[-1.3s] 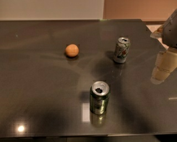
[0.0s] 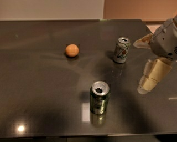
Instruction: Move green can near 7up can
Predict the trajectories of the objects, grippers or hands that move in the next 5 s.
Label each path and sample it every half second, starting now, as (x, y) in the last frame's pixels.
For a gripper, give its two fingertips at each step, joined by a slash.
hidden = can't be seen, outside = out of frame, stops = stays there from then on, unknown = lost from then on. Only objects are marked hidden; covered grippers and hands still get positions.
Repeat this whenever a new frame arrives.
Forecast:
dark green soda can: (100, 98) (100, 98) (100, 98) (100, 98) (100, 98) (101, 95) (108, 86) (118, 73) (126, 64) (130, 63) (132, 61)
robot gripper: (134, 45)/(141, 92) (121, 56)/(131, 109) (109, 69)/(121, 128) (101, 73)/(112, 129) (97, 77)/(104, 122) (100, 80)/(102, 107) (108, 73)/(108, 94) (120, 61)/(117, 79) (128, 53)/(124, 68) (132, 52)/(127, 66) (134, 51)/(130, 65)

